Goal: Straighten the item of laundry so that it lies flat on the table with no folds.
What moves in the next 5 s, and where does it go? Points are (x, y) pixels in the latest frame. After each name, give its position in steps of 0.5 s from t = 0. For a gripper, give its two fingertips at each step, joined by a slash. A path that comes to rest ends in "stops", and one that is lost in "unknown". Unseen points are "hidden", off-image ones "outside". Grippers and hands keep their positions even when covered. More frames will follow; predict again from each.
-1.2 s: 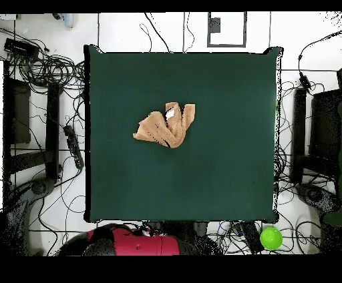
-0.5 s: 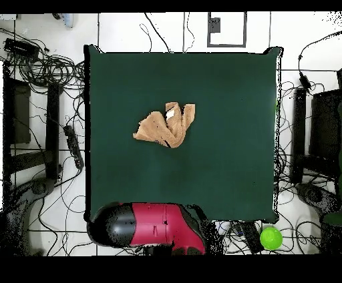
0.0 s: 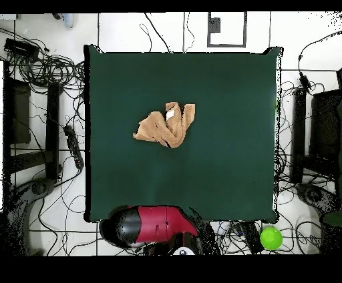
gripper: (144, 222)/(155, 223) (146, 226)/(156, 227) (149, 234)/(159, 234) (157, 241)/(167, 243) (162, 236)/(171, 239) (164, 222)/(173, 225) (164, 222)/(173, 225) (164, 223)/(173, 226) (162, 224)/(170, 227) (155, 222)/(164, 225) (152, 216)/(161, 219)

